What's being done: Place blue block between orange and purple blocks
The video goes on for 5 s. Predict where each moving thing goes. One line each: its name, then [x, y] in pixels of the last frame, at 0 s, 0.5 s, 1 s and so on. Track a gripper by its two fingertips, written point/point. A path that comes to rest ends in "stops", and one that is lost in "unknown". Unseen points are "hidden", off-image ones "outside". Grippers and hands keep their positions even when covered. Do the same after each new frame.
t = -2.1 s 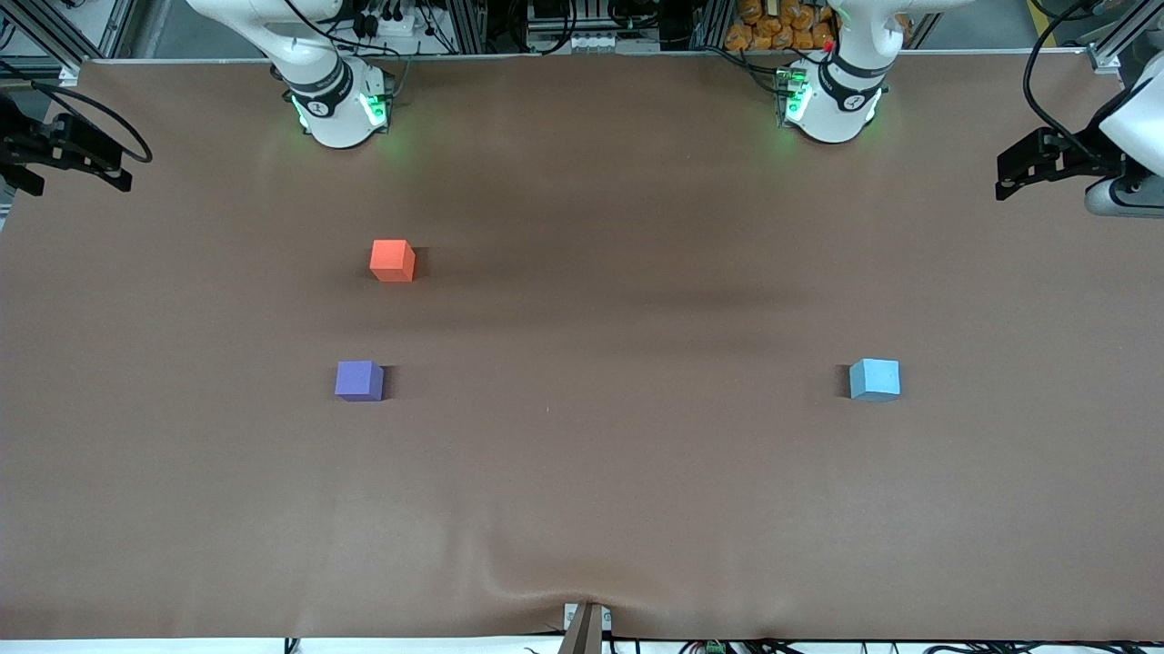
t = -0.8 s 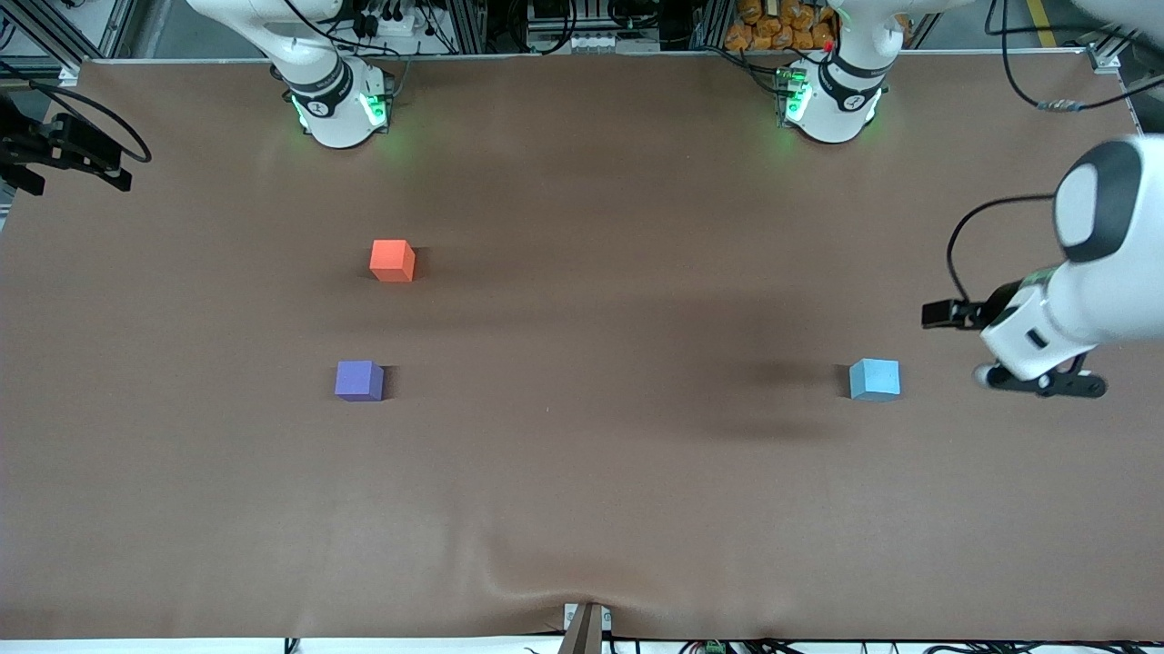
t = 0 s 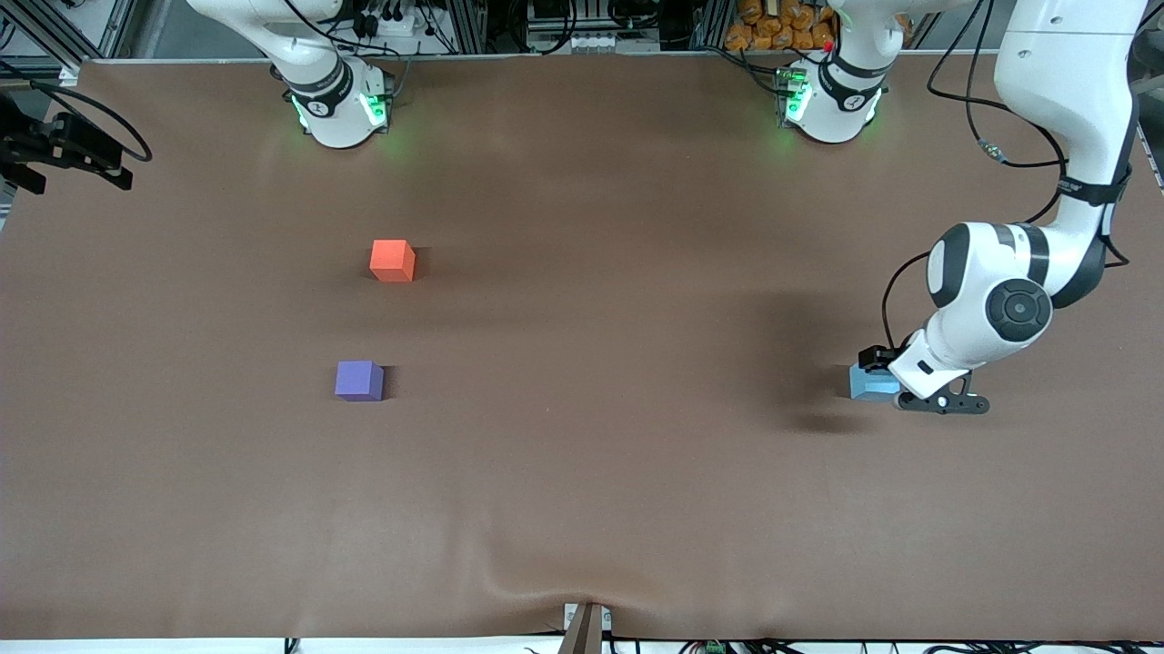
light blue block: [875, 380] [875, 380] [875, 381] [877, 383] hidden hidden [578, 316] stops
robot's left gripper: [869, 369]/[921, 372] [855, 374]/[904, 377] [864, 390]/[896, 392] [842, 383]/[874, 383] [689, 347]/[720, 345] [591, 315]/[620, 314] [572, 303]/[600, 303] [565, 291]/[620, 289] [688, 323]/[752, 308] [877, 330]/[947, 319] [979, 269]/[1057, 268]
robot's right gripper: [46, 186]/[127, 182] [47, 185]/[128, 181] [45, 184]/[124, 181] [46, 184]/[124, 181] [46, 185]/[125, 181] [47, 185]/[125, 182] [49, 187]/[126, 183] [68, 206]/[142, 202] [119, 240]/[187, 234] [292, 260]/[355, 259] [500, 283]/[553, 286]

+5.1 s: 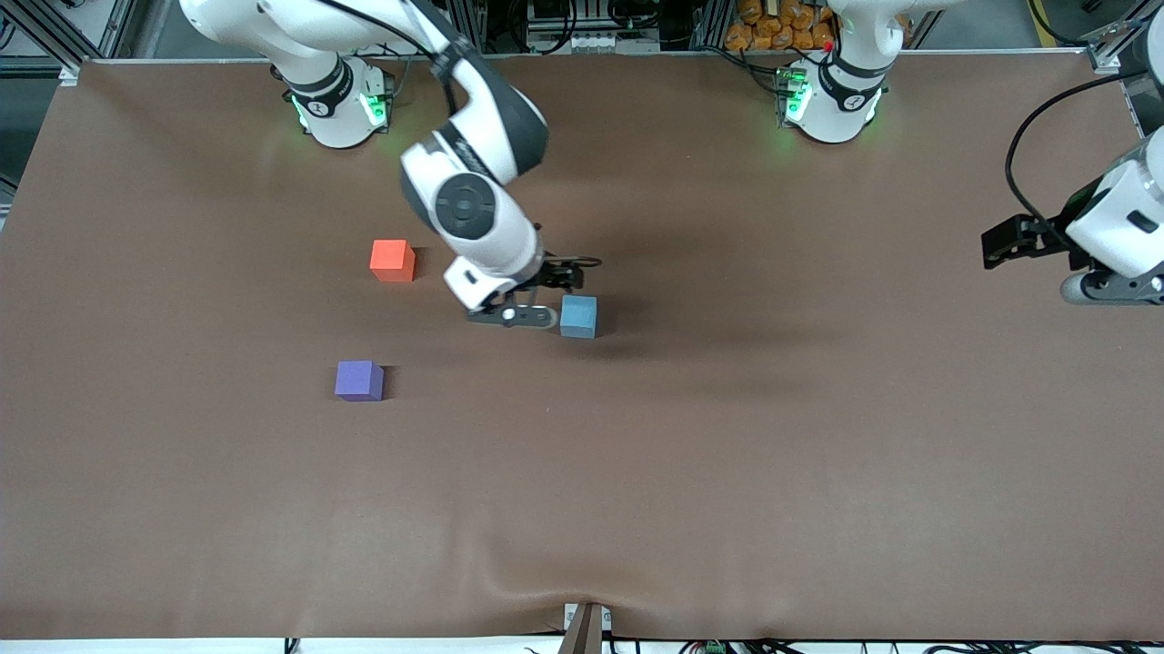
light blue block: [578, 316] [578, 316] [578, 318] [536, 321] [487, 324] [442, 325] [397, 326] [373, 326] stops
robot's left gripper: [988, 263]/[1067, 263] [982, 220]/[1064, 227] [989, 204]/[1069, 213] [970, 215]/[1047, 222] [970, 219]/[1047, 226] [970, 222]/[1048, 229] [972, 222]/[1049, 229] [975, 224]/[1052, 230] [984, 231]/[1063, 237] [991, 237]/[1071, 243] [989, 238]/[1069, 243]
robot's right gripper: [516, 285]/[567, 287] [547, 303]/[594, 303] [554, 314]/[600, 316] [563, 315]/[592, 317] [394, 310]/[429, 313] [371, 318]/[402, 322] [354, 325]/[382, 327] [359, 322]/[387, 324] [361, 320]/[388, 321] [359, 318]/[391, 320] [344, 306]/[391, 306]

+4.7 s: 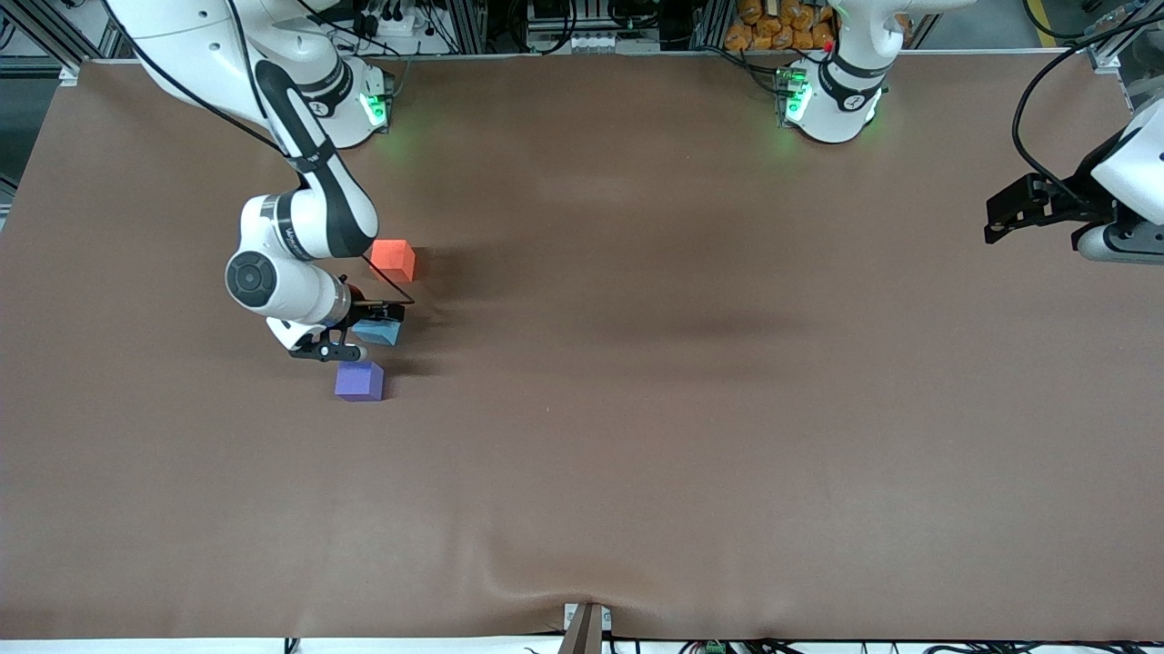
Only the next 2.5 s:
robot's right gripper: [353, 315]/[395, 317] [318, 299]/[370, 296] [198, 299]/[259, 297] [116, 243]/[184, 239] [88, 198]/[162, 199] [83, 199]/[158, 201]

